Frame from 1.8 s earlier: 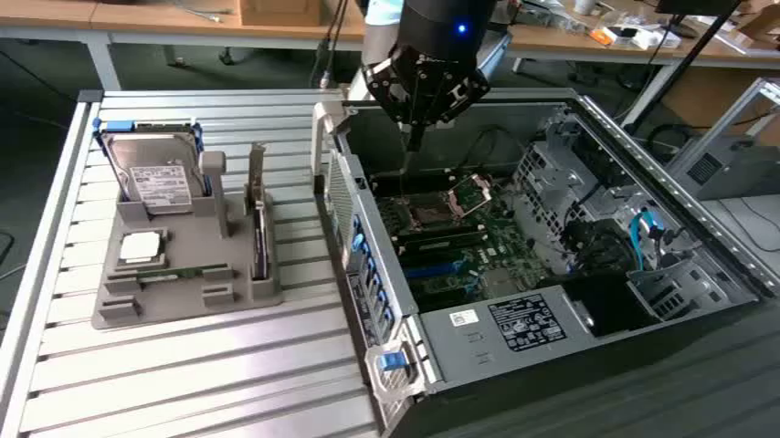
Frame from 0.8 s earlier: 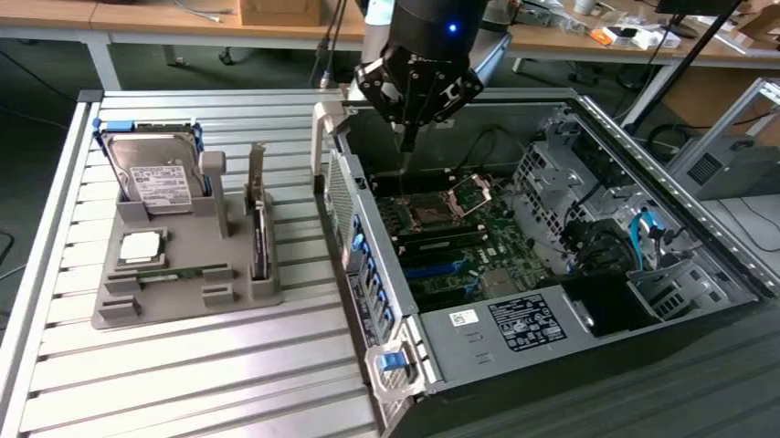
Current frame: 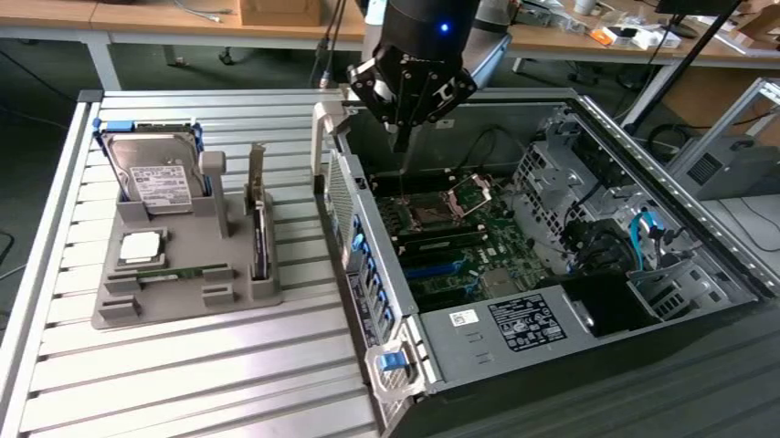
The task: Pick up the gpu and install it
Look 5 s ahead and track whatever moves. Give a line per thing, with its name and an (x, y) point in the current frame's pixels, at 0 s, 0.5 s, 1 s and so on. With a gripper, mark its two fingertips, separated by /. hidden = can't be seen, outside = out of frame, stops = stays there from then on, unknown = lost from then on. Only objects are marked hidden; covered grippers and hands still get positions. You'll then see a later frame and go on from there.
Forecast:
gripper: (398, 146)/(398, 146) (393, 146)/(393, 146) (389, 146)/(389, 146) (385, 147)/(385, 147) (381, 147)/(380, 147) (376, 147)/(376, 147) (372, 147)/(371, 147) (367, 148)/(366, 148) (363, 148)/(362, 148) (359, 148)/(358, 148) (355, 148)/(354, 148)

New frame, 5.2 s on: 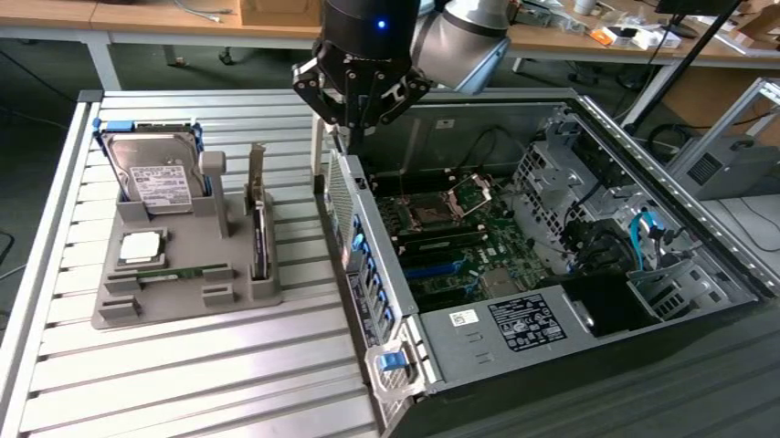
gripper: (353, 148)/(353, 148) (348, 149)/(348, 149) (345, 149)/(344, 149) (341, 149)/(341, 149) (337, 149)/(336, 149) (332, 149)/(332, 149) (328, 150)/(328, 150) (324, 150)/(324, 150) (320, 150)/(319, 150) (316, 150)/(315, 150) (310, 151)/(309, 151)

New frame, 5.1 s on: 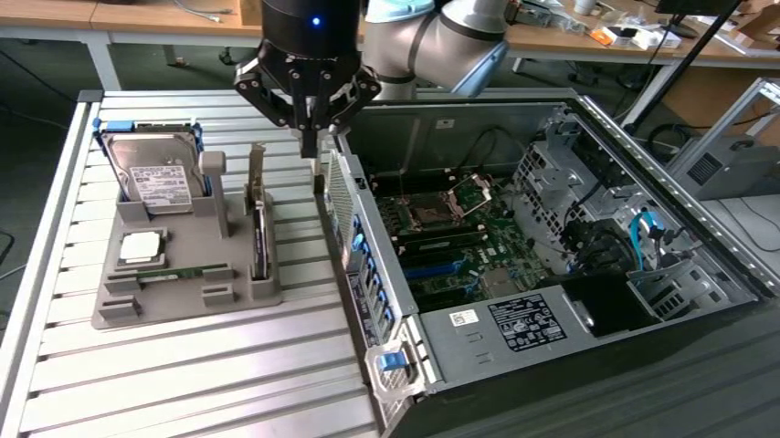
gripper: (309, 151)/(308, 151) (305, 151)/(304, 151) (300, 151)/(300, 151) (294, 152)/(293, 152) (288, 152)/(287, 152) (281, 152)/(280, 152) (274, 153)/(274, 153) (268, 153)/(267, 153) stops

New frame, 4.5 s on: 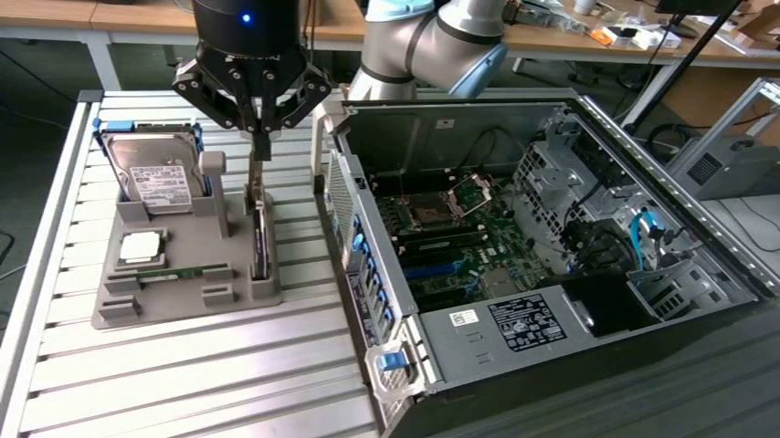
gripper: (263, 153)/(262, 153) (263, 153)/(262, 153) (270, 153)/(254, 154) (282, 152)/(242, 153) (282, 152)/(242, 153) (282, 154)/(242, 155) (282, 156)/(242, 157) stops

